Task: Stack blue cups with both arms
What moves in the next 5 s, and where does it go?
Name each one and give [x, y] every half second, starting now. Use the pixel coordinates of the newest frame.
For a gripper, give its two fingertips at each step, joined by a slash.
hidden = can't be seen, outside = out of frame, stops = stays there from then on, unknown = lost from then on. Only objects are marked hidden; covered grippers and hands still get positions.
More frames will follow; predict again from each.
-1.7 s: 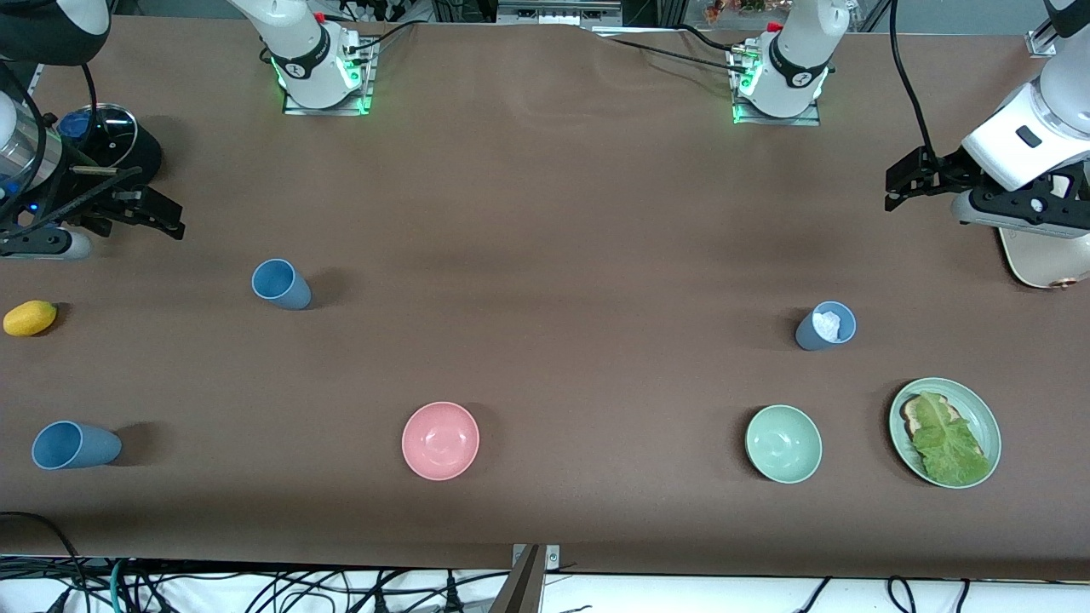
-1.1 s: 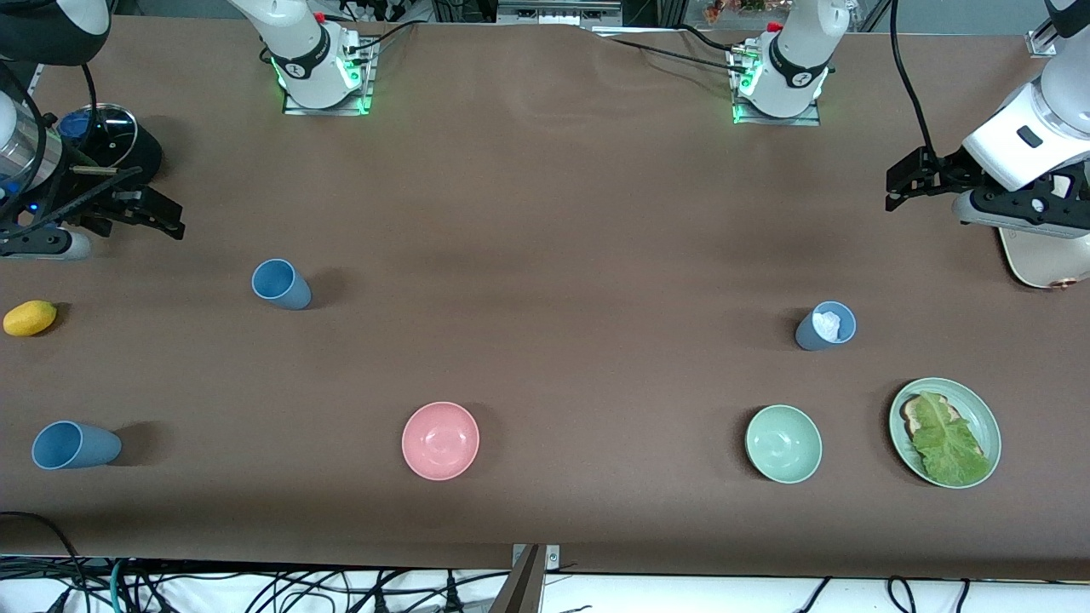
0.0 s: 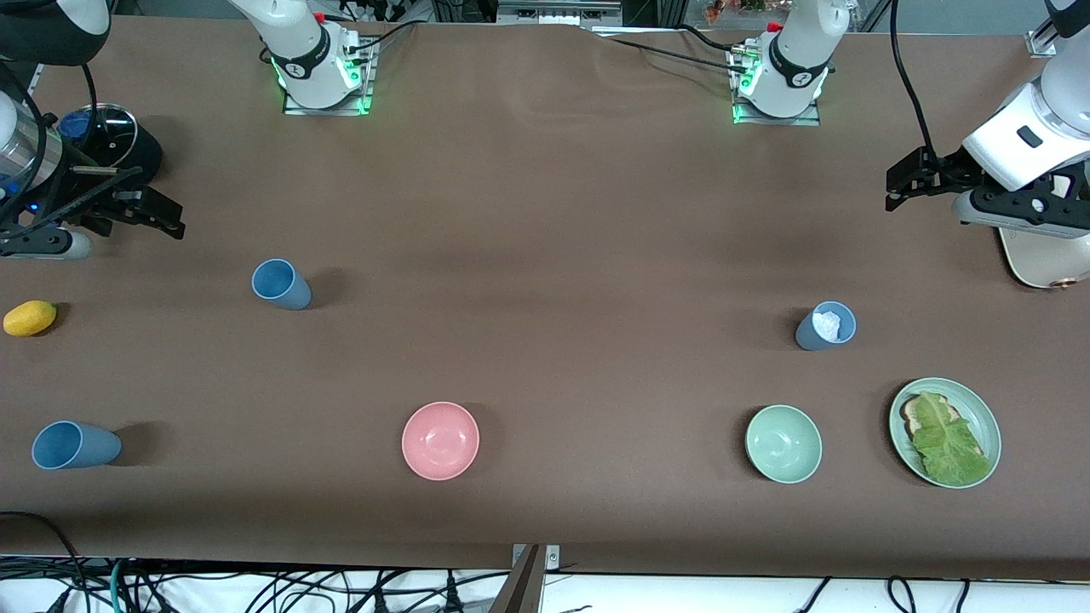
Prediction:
blue cup with white inside: [826, 325] [826, 325] [826, 325] [826, 325] [826, 325] [826, 325] [826, 325] [826, 325] [814, 329] [741, 314] [666, 299]
robot's left gripper: [890, 205]/[959, 217] [893, 205]/[962, 217] [894, 206]/[963, 217] [893, 208]/[961, 219] [903, 230]/[967, 238] [877, 315]/[930, 319] [848, 324]/[895, 328] [836, 322]/[853, 324] [833, 330]/[836, 330] [710, 305]/[713, 306] [625, 281]/[627, 282]
robot's right gripper: [112, 230]/[179, 233] [112, 230]/[179, 233] [112, 230]/[179, 233] [113, 230]/[180, 233] [135, 236]/[198, 238] [181, 275]/[237, 276] [209, 282]/[258, 285] [222, 277]/[268, 279] [227, 276]/[271, 278] [249, 277]/[261, 278] [250, 277]/[253, 277]

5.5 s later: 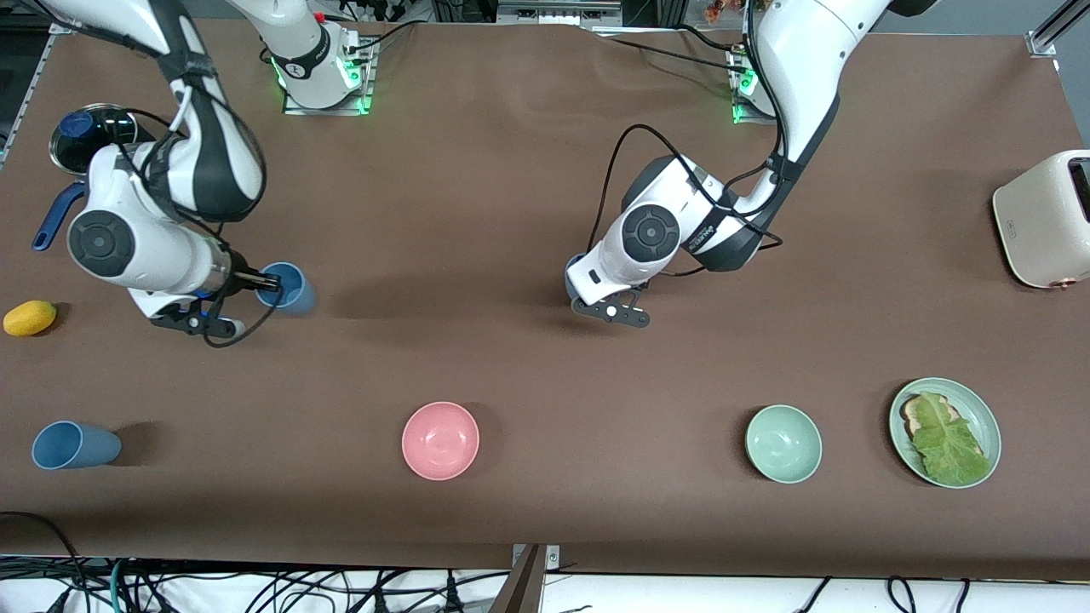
blue cup: [286, 288] [377, 277] [468, 266] [552, 258] [585, 271] stops
robot's left gripper: [602, 278]/[607, 280] [601, 269]/[640, 278] [713, 288]/[770, 292] [766, 292]/[823, 295] [756, 279]/[814, 283] [754, 275]/[812, 280] [759, 267]/[819, 274] [806, 276]/[869, 283] [829, 281]/[895, 287] [856, 281]/[926, 287] [928, 239]/[1001, 242]
robot's right gripper: [263, 284]/[266, 284] [343, 276]/[346, 278] [452, 257]/[455, 258] [537, 243]/[539, 245] [572, 257]/[574, 259] [574, 258]/[576, 260] [574, 256]/[577, 258] [575, 253]/[578, 255] [574, 252]/[576, 254] [566, 244]/[583, 259] [545, 238]/[580, 273]

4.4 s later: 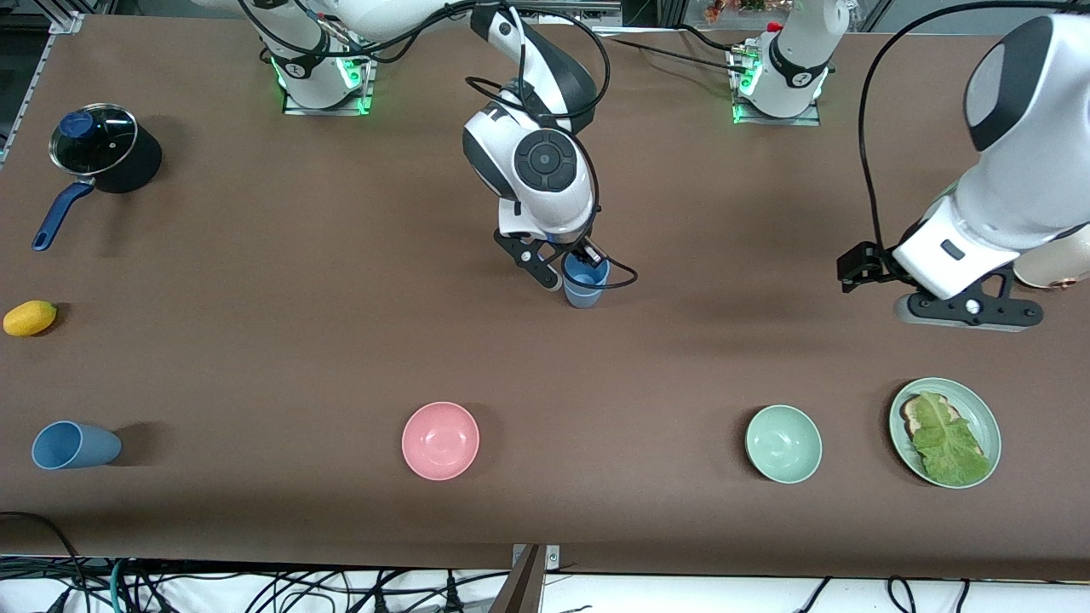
robot's left gripper: [847, 285]/[915, 290] [914, 252]/[986, 255] [911, 235]/[982, 238] [913, 237]/[984, 239] [904, 241]/[974, 244] [896, 243]/[966, 247] [897, 245]/[966, 249] [901, 247]/[970, 250] [917, 248]/[986, 249] stops
robot's right gripper: [569, 247]/[580, 257] [554, 237]/[588, 270] [485, 237]/[528, 269] [401, 243]/[449, 273] [358, 256]/[410, 281] [222, 253]/[278, 267] [138, 224]/[197, 233] [103, 196]/[165, 203] [92, 214]/[158, 219] [100, 215]/[168, 219] [85, 215]/[152, 221]

